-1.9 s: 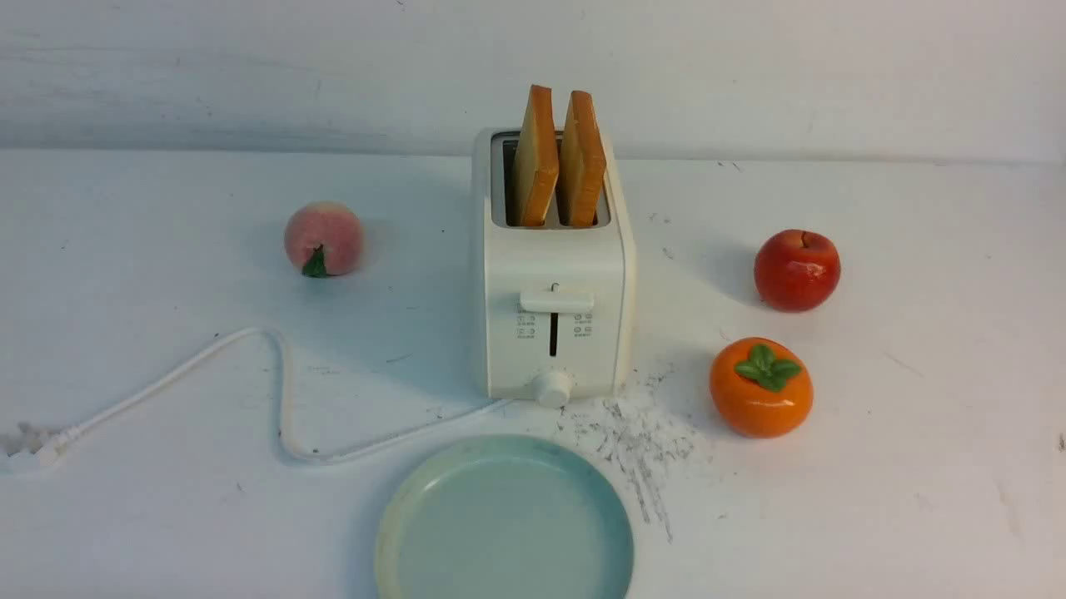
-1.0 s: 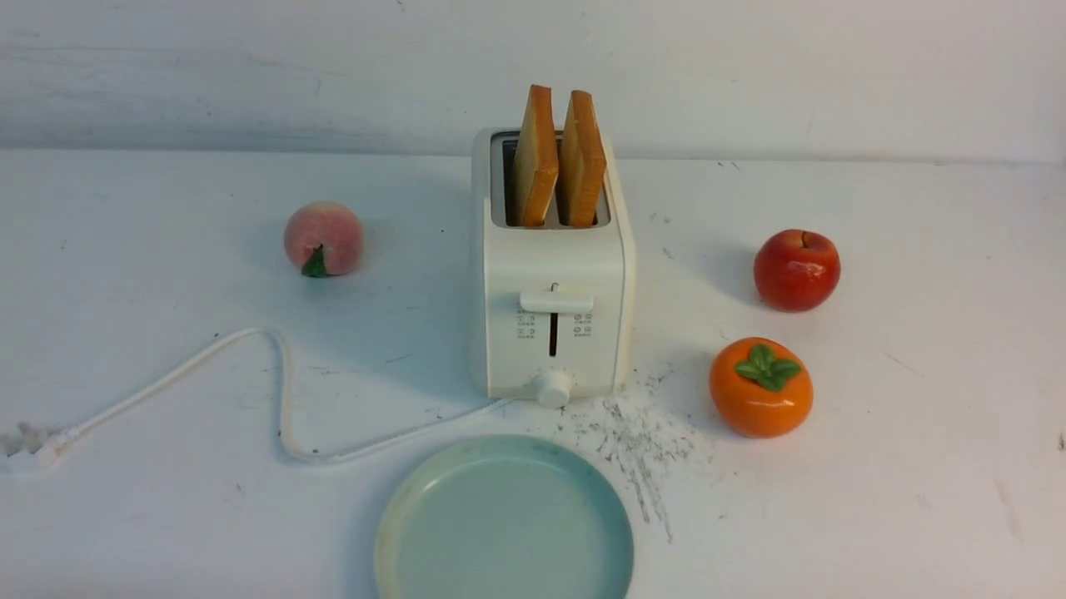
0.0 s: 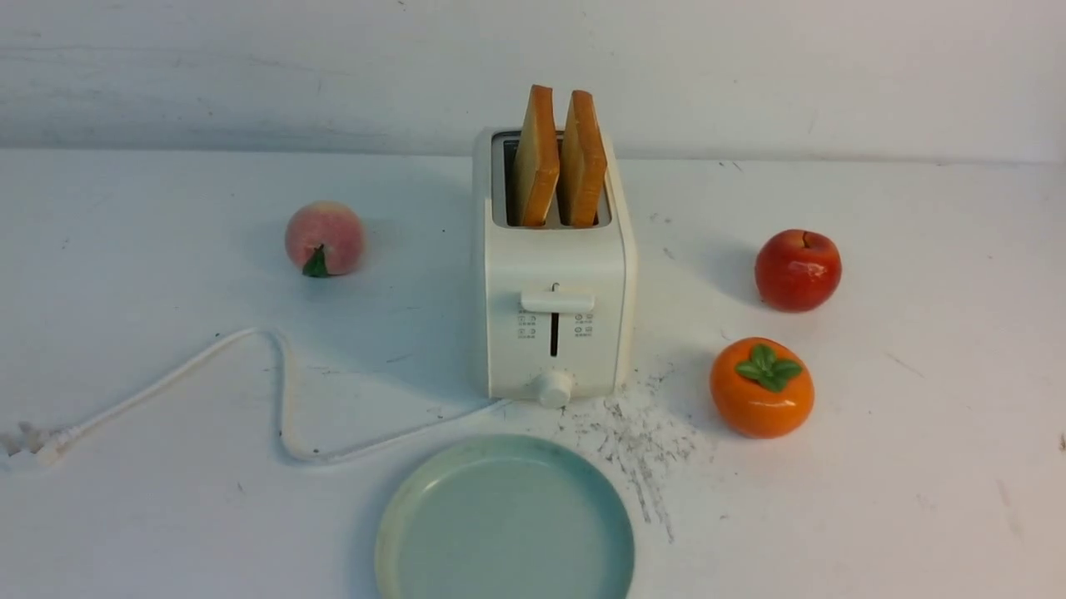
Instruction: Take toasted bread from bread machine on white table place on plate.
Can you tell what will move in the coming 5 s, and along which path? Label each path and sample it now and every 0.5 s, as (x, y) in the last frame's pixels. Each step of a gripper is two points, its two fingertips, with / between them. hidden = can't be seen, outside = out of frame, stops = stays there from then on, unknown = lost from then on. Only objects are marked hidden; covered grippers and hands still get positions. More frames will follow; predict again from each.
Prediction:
toast slice: (535, 161) (535, 161) (535, 161) (535, 161) (538, 161) (523, 110) (388, 40) (478, 438) (524, 478) (556, 507) (548, 531)
pale green plate: (505, 542) (505, 542) (505, 542) (505, 542) (505, 542) (505, 542) (505, 542) (506, 542) (517, 540) (551, 532) (551, 532)
robot's left gripper: outside (256, 333)/(256, 333) (449, 186)/(449, 186) (513, 154)/(553, 157) (513, 156)/(571, 161) (514, 129)/(525, 131) outside (432, 437)/(446, 435) (488, 466)/(500, 463) (490, 529)/(502, 526) (447, 561)/(502, 565)
robot's right gripper: outside outside (1051, 549)/(1051, 549) (1037, 525)/(1037, 525) (1034, 515)/(1034, 515) (1033, 514)/(1034, 514) (1019, 518)/(1021, 517) (1017, 514)/(1020, 514) (1008, 508)/(1012, 508) stops

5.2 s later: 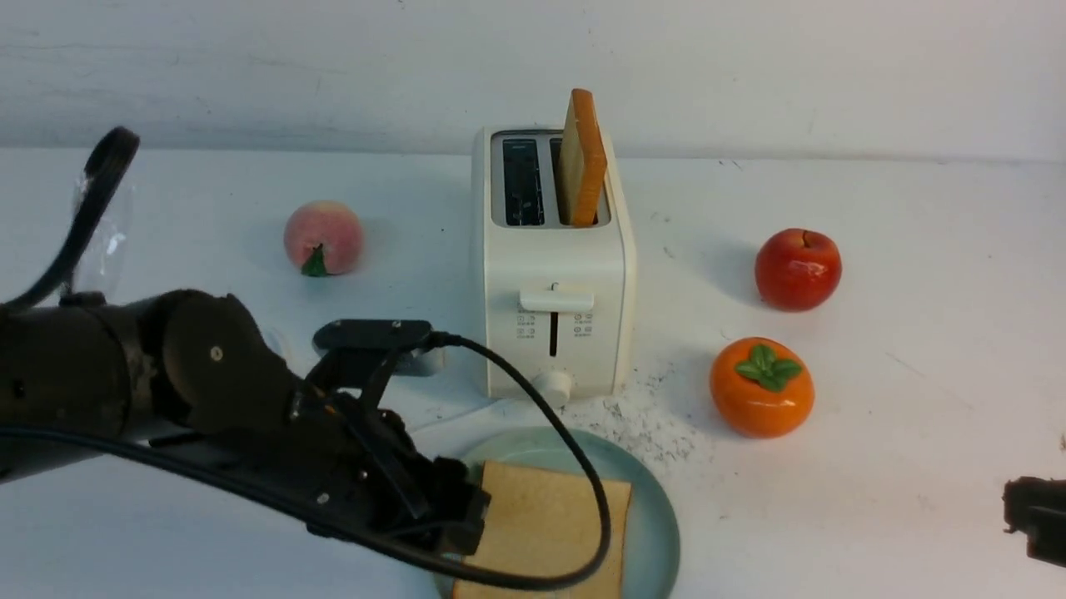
toast slice: (545, 541) (545, 541) (545, 541) (545, 541) (545, 541) (545, 541) (537, 541) (522, 540) stops
toast slice: (581, 163) (581, 163) (582, 163) (591, 159) (734, 115) (637, 369) (563, 503) (551, 511) (557, 515) (564, 520) (566, 522)
pale green plate: (551, 532) (551, 532) (551, 532) (551, 532) (551, 532) (551, 532) (544, 532) (531, 532) stops
robot's left gripper: (423, 533)/(482, 544) (242, 424)/(243, 424) (49, 435)/(49, 435) (21, 571)/(21, 571) (22, 538)/(22, 538) (24, 515)/(24, 515) (16, 530)/(16, 530) (14, 534)/(15, 534) (16, 539)/(16, 539) (31, 504)/(31, 504) (64, 407)/(64, 407)
robot's right gripper: (1007, 506)/(1013, 505) (870, 319)/(876, 318) (639, 163)/(678, 161) (582, 171)/(610, 172) (780, 7)/(798, 4) (662, 366)/(668, 359) (603, 475)/(609, 471) (597, 474)/(609, 469) (602, 463)/(637, 439) (709, 326)/(736, 315) (943, 158)/(945, 157)

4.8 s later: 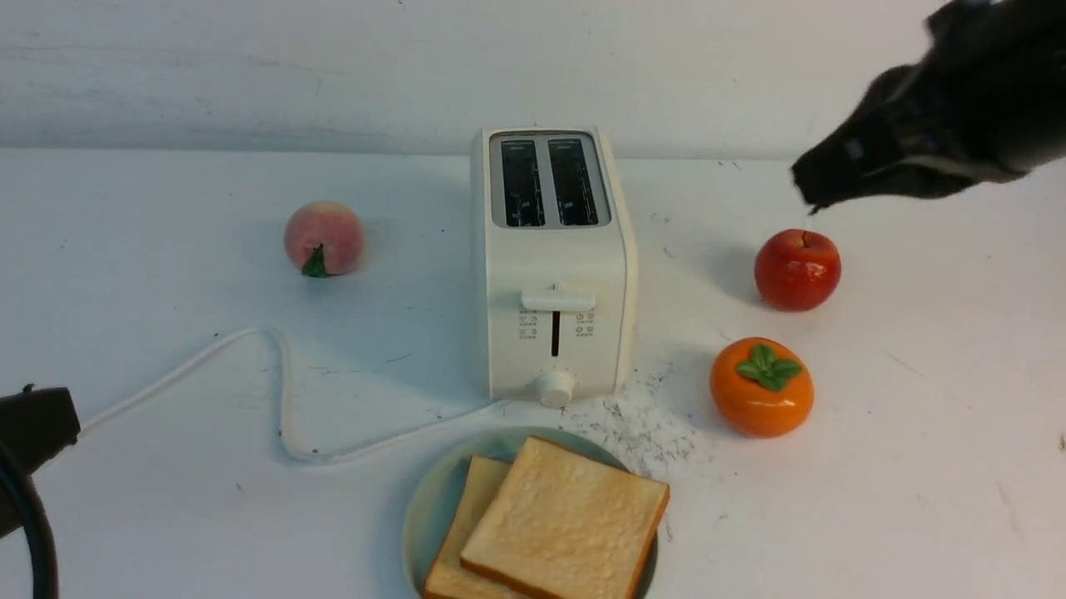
robot's left gripper: (63, 415)/(63, 415) (58, 379)/(58, 379) (57, 346)/(58, 346) (55, 345)/(58, 345) outside/(3, 428) outside stops
robot's right gripper: (800, 182)/(801, 182) outside outside outside outside outside outside outside outside outside outside

